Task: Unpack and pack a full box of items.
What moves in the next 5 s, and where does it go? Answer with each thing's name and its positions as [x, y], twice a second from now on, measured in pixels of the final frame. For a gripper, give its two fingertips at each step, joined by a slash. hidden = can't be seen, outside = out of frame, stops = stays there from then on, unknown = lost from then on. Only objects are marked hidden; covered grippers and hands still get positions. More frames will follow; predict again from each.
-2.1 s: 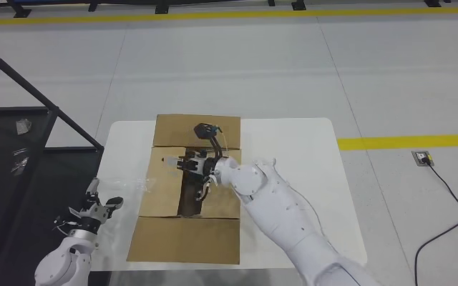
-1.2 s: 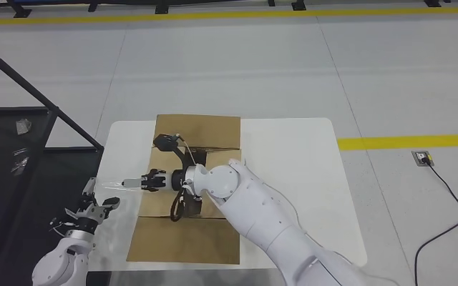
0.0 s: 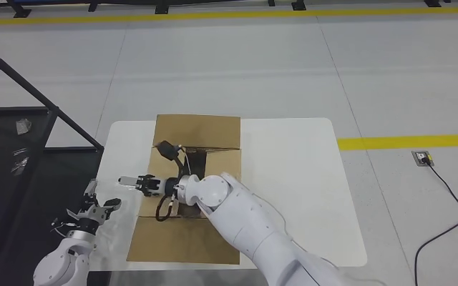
robot's left gripper: [117, 201]/[92, 180] [117, 201]/[91, 180] [114, 202]/[87, 181] [115, 203]/[89, 182] [118, 204]/[94, 183] [120, 205]/[97, 183] [120, 205]/[96, 183] [120, 205]/[96, 183] [117, 204]/[91, 184] [110, 204]/[82, 184] [117, 204]/[91, 183]
robot's right gripper: [119, 179]/[146, 186] [123, 181]/[150, 190] [124, 181]/[151, 190] [124, 177]/[151, 187] [122, 174]/[149, 182] [121, 177]/[149, 185] [121, 177]/[149, 185] [124, 180]/[151, 188] [124, 182]/[150, 189] [124, 182]/[151, 190] [127, 178]/[153, 179]

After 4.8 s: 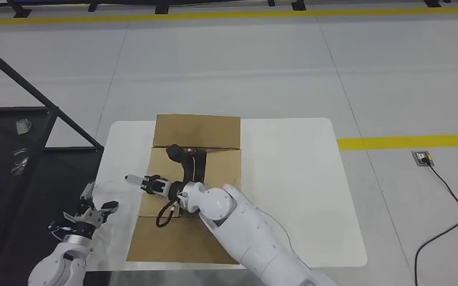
cardboard box: [190, 190] [190, 190] [190, 190] [198, 192] [199, 193] [200, 193] [197, 190] [190, 177] [191, 172] stops
clear tape strip: [122, 187] [125, 187] [126, 187] [135, 188] [136, 188] [137, 188] [136, 187] [132, 182] [126, 178] [124, 176] [120, 175]
robot's left gripper: [115, 204]/[88, 183] [120, 204]/[96, 183] [121, 204]/[97, 183] [129, 203]/[108, 181] [131, 204]/[110, 181] [133, 203]/[112, 180] [131, 202]/[109, 179] [130, 200]/[107, 178] [124, 193]/[99, 170] [116, 188]/[93, 166] [115, 188]/[91, 166]
robot's right gripper: [126, 177]/[152, 183] [151, 176]/[178, 180] [171, 186]/[200, 193] [183, 185]/[214, 195] [185, 194]/[210, 192] [245, 221]/[268, 230] [215, 242]/[239, 241] [194, 246]/[217, 238] [196, 260]/[214, 243] [185, 229]/[198, 216] [184, 194]/[202, 194]

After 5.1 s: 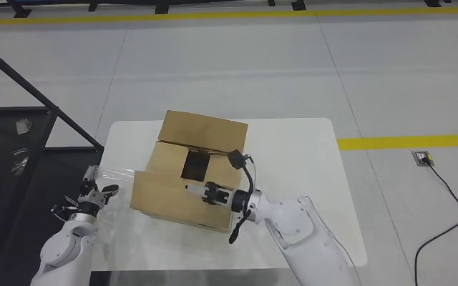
cardboard box: [192, 172] [192, 172] [192, 172] [192, 172] [192, 172] [191, 171] [190, 173] [189, 179] [188, 184] stops
robot's left gripper: [114, 187]/[90, 166] [113, 187]/[89, 164] [114, 186]/[91, 164] [115, 185]/[92, 162] [118, 185]/[96, 162] [118, 185]/[96, 161] [119, 184]/[98, 161] [121, 186]/[100, 163] [121, 188]/[101, 165] [119, 188]/[98, 166] [117, 189]/[95, 166]
robot's right gripper: [186, 187]/[205, 190] [192, 172]/[211, 181] [187, 171]/[209, 180] [202, 153]/[224, 159] [216, 140]/[235, 152] [236, 120]/[252, 136] [240, 119]/[237, 130] [234, 148]/[228, 159] [204, 142]/[200, 162] [157, 145]/[169, 169] [150, 150]/[164, 174]

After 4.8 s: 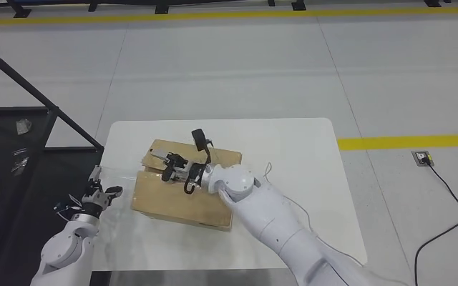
clear tape strip: [120, 174] [120, 174] [121, 174] [122, 174] [121, 174] [120, 176] [118, 177] [117, 180] [116, 184] [118, 190] [125, 185]
robot's left gripper: [118, 189]/[96, 166] [117, 188]/[95, 166] [118, 188]/[97, 165] [120, 189]/[99, 166] [118, 188]/[96, 165] [115, 189]/[93, 166] [113, 189]/[88, 167] [109, 189]/[82, 167] [105, 196]/[80, 175] [99, 216]/[85, 194] [127, 204]/[108, 179]

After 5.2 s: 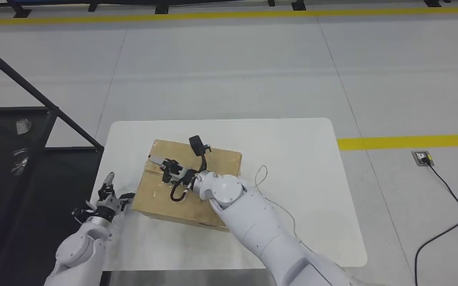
clear tape strip: [128, 182] [123, 176] [120, 170] [120, 168] [125, 165] [141, 164] [153, 169] [162, 172] [170, 174] [177, 176] [180, 176]
robot's left gripper: [131, 196]/[110, 172] [119, 174]/[88, 155] [104, 163]/[68, 147] [101, 158]/[66, 142] [112, 153]/[82, 141] [141, 153]/[128, 143] [163, 157]/[164, 151] [180, 163]/[189, 160] [200, 169]/[214, 169] [214, 169]/[231, 169] [223, 167]/[239, 168]
robot's right gripper: [149, 155]/[167, 174] [150, 153]/[168, 172] [149, 144]/[164, 157] [172, 146]/[180, 154] [195, 154]/[198, 161] [220, 165]/[217, 167] [229, 169]/[225, 171] [236, 171]/[230, 173] [242, 172]/[235, 175] [266, 181]/[254, 179] [273, 179]/[259, 179]

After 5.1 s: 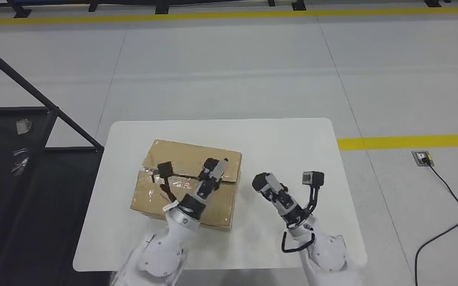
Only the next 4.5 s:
robot's left gripper: [216, 161]/[225, 161] [91, 154]/[51, 143] [88, 172]/[56, 161] [92, 176]/[62, 165] [101, 176]/[76, 165] [104, 179]/[79, 167] [102, 180]/[77, 169] [103, 179]/[78, 169] [105, 180]/[81, 169] [116, 177]/[96, 163]
robot's right gripper: [270, 176]/[257, 176] [254, 155]/[257, 161] [219, 155]/[235, 152] [218, 155]/[233, 153] [215, 181]/[230, 149] [214, 185]/[229, 150] [215, 180]/[225, 155] [214, 176]/[219, 164] [211, 167]/[211, 167] [202, 171]/[209, 162]

